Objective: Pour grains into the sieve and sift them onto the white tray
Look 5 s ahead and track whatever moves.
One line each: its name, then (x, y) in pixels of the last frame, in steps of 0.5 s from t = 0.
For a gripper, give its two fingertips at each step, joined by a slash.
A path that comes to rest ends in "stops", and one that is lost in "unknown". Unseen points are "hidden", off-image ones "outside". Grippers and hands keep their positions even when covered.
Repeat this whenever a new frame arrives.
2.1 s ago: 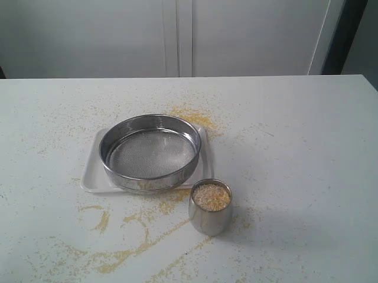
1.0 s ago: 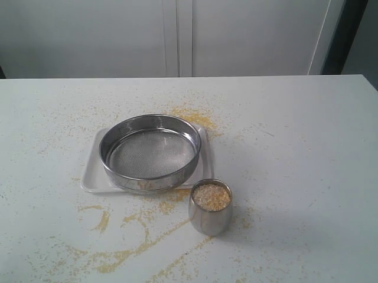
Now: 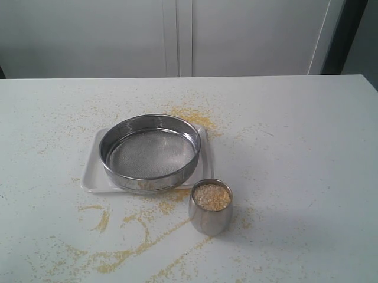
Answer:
small steel cup: (211, 207) (211, 207) (211, 207) (211, 207) (211, 207) (211, 207) (211, 207) (211, 206) (212, 205) (214, 201) (217, 192)
robot's right gripper: outside (327, 54)/(327, 54) (243, 113)/(244, 112) (198, 169)/(232, 133) (195, 190)/(227, 155) (192, 204)/(221, 171) (193, 216)/(220, 183) (193, 218)/(220, 186) (194, 216)/(221, 184) (194, 219)/(220, 188) (196, 214)/(218, 188)

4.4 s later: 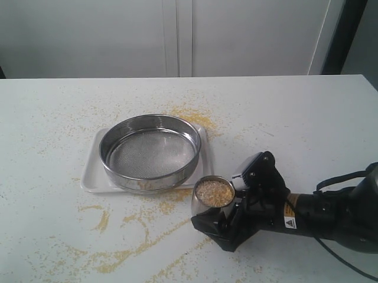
small steel cup: (213, 203) (217, 194) (220, 184) (224, 174) (227, 152) (229, 129) (208, 114) (189, 100) (178, 100) (169, 104) (168, 108)
robot's right gripper: (194, 221)/(221, 189) (196, 213)/(218, 188) (199, 212)/(221, 186) (202, 193)/(226, 165) (210, 175)/(238, 151) (206, 150)/(234, 129) (187, 137)/(215, 116) (169, 119)/(198, 98) (166, 119)/(189, 92) (161, 124)/(177, 91) (164, 121)/(177, 87)

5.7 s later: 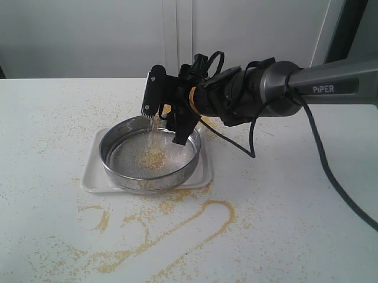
robot's right gripper: (169, 118)/(178, 83) (170, 118)/(177, 82) (171, 118)/(175, 82) (172, 118)/(175, 81) (177, 116)/(177, 79) (178, 115)/(177, 78) (179, 114)/(176, 78) (176, 115)/(170, 79) (176, 111)/(171, 75) stops

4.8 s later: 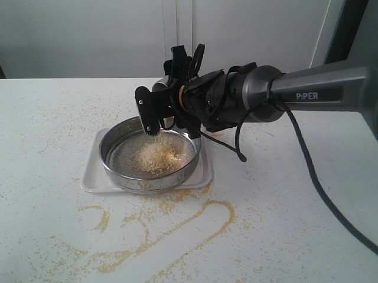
small steel cup: (168, 102) (165, 103) (167, 102) (167, 102) (168, 102) (168, 102) (167, 102) (164, 103) (165, 101) (162, 96) (158, 93)
robot's right gripper: (179, 109)/(171, 73) (177, 109)/(167, 73) (180, 107)/(170, 72) (181, 107)/(169, 72) (182, 106)/(168, 72) (183, 105)/(167, 73) (183, 105)/(163, 74) (180, 105)/(157, 76) (180, 107)/(154, 81) (175, 97)/(147, 73) (172, 97)/(140, 76)

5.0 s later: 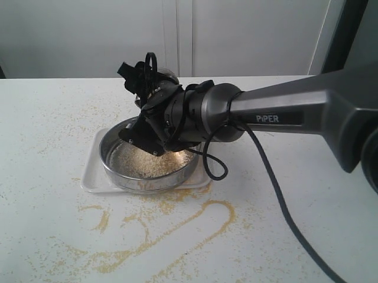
small steel cup: (158, 93) (147, 89) (138, 88) (135, 78) (139, 78) (170, 93) (217, 97) (243, 104) (248, 115) (247, 128) (247, 135)
robot's right gripper: (172, 97)/(140, 76) (161, 93)/(127, 73) (152, 97)/(126, 66) (139, 93)/(139, 50) (126, 98)/(150, 63) (149, 113)/(175, 92) (195, 115)/(223, 100) (225, 112)/(254, 102) (224, 120)/(252, 114) (227, 135)/(254, 128) (226, 147)/(253, 138)

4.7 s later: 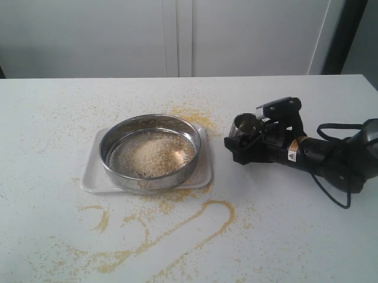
robot's right gripper: (227, 142)/(254, 133) (228, 146)/(255, 138) (227, 145)/(254, 137) (226, 139)/(254, 130) (229, 113)/(258, 105) (248, 92)/(248, 92) (302, 84)/(302, 84) (354, 166)/(355, 166) (368, 166)/(368, 166) (367, 160)/(367, 160) (367, 160)/(367, 160)

